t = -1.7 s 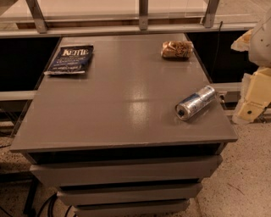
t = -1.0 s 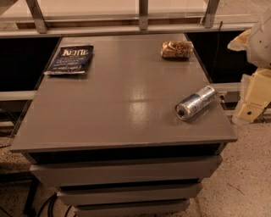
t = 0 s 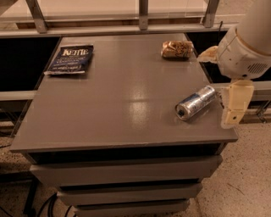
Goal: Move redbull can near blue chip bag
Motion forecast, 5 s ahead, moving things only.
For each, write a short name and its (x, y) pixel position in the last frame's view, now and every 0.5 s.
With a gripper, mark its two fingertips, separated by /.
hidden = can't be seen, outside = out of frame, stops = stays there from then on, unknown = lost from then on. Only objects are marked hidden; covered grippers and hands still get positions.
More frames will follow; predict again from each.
silver and blue Red Bull can: (196, 103) (196, 103) (196, 103) (196, 103) (196, 103) (196, 103) (197, 103) (199, 104) (199, 104) (190, 99) (180, 94)
yellow two-finger gripper: (198, 59)/(227, 126) (187, 68)/(218, 128) (180, 75)/(212, 130) (179, 79)/(210, 129) (180, 83)/(207, 128) (182, 91)/(201, 123) (184, 96)/(196, 118) (185, 97)/(194, 116) (185, 97)/(194, 116) (177, 92)/(187, 110) (167, 87)/(177, 105)

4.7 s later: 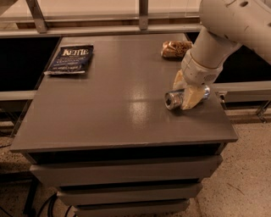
silver and blue Red Bull can: (188, 97) (176, 93) (164, 88) (153, 83) (146, 81) (141, 79) (136, 78) (132, 78) (127, 78) (123, 76) (119, 72)
yellow two-finger gripper: (175, 90)/(184, 108) (163, 86)/(174, 103) (152, 82)/(163, 98) (142, 78)/(154, 94) (136, 77)/(149, 92) (132, 75)/(145, 90) (127, 74)/(141, 89) (121, 74)/(136, 88) (115, 74)/(130, 88) (111, 72)/(126, 86) (107, 68)/(121, 83)

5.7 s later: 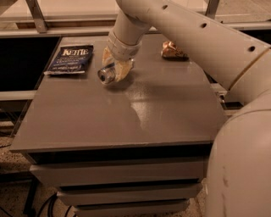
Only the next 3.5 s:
silver and blue Red Bull can: (116, 71) (112, 69) (105, 66) (98, 63) (91, 61) (88, 61) stops
yellow two-finger gripper: (104, 67)/(117, 81) (100, 64)/(113, 79) (94, 61)/(108, 76) (88, 58)/(102, 73) (80, 56)/(96, 70) (77, 57)/(93, 71) (76, 58)/(92, 72) (76, 58)/(92, 72)

